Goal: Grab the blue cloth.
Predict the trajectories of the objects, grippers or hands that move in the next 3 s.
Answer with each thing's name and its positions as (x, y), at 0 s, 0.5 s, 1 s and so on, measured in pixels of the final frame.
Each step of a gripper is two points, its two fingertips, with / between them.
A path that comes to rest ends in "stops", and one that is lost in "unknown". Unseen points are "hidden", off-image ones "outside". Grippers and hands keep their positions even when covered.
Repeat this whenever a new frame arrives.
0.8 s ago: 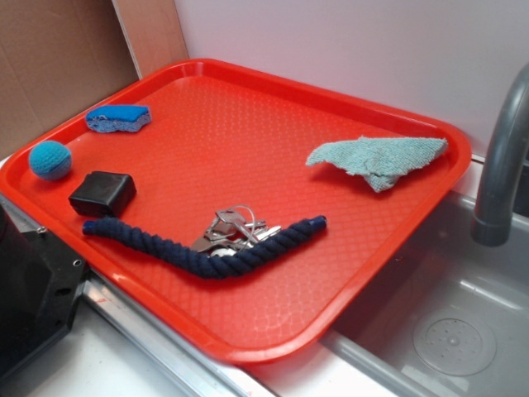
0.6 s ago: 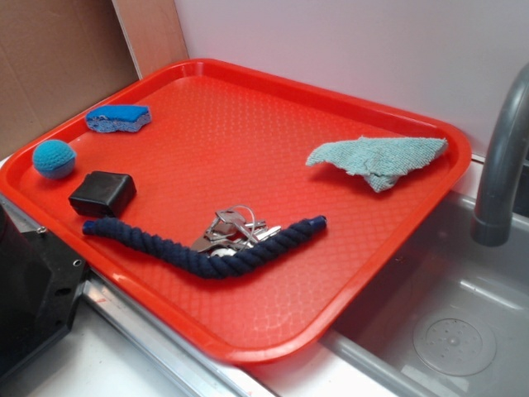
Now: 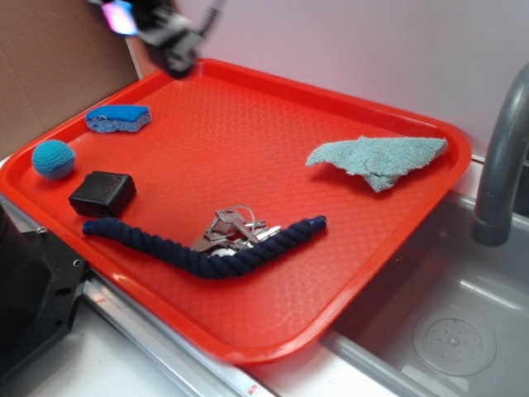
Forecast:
light blue cloth: (378, 160) (378, 160) (378, 160) (378, 160) (389, 160) (415, 152) (405, 154)
robot's right gripper: (133, 41)/(175, 71) (316, 72)/(347, 108) (333, 114)/(354, 157) (321, 137)/(338, 182) (332, 144)/(348, 190) (390, 154)/(406, 197) (361, 156)/(372, 177)

